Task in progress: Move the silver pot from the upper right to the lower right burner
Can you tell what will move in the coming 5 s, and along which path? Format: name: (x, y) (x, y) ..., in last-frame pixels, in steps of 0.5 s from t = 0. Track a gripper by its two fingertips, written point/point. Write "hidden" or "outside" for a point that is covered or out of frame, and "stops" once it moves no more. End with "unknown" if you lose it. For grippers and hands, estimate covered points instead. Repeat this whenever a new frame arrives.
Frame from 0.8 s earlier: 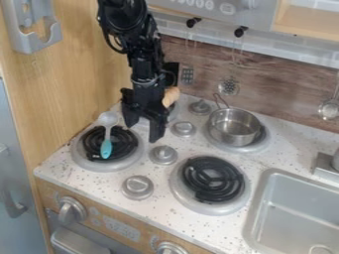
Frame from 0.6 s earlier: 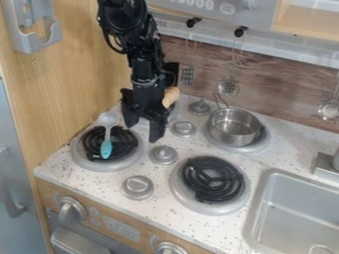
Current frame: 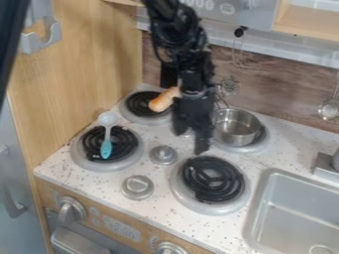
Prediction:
silver pot: (235, 126) (235, 126) (235, 126) (235, 127) (238, 129) (225, 128) (206, 140) (204, 157) (213, 165) (213, 169) (213, 171)
black robot gripper: (178, 135)/(199, 154) (208, 129)/(229, 148) (237, 131)/(258, 149) (239, 134)/(254, 153) (247, 148)/(251, 152) (236, 146)/(239, 150) (219, 156)/(223, 161) (218, 176)/(222, 180) (228, 188)/(231, 192) (211, 174)/(225, 191) (201, 165)/(221, 190)

